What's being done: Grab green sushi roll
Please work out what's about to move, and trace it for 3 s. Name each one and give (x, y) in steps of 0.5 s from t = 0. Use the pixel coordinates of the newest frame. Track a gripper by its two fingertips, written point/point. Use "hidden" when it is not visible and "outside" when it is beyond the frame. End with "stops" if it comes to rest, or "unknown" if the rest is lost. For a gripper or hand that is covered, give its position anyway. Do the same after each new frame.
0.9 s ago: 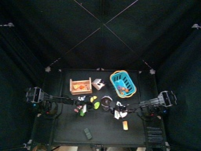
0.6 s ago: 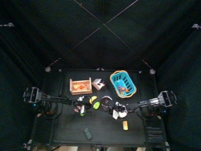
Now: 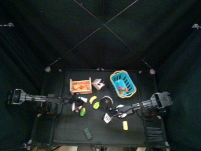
robot's right gripper: (101, 121)/(102, 118) (98, 126)/(99, 123) (91, 132)/(94, 127) (87, 134)/(91, 127) (85, 135)/(89, 128) stops

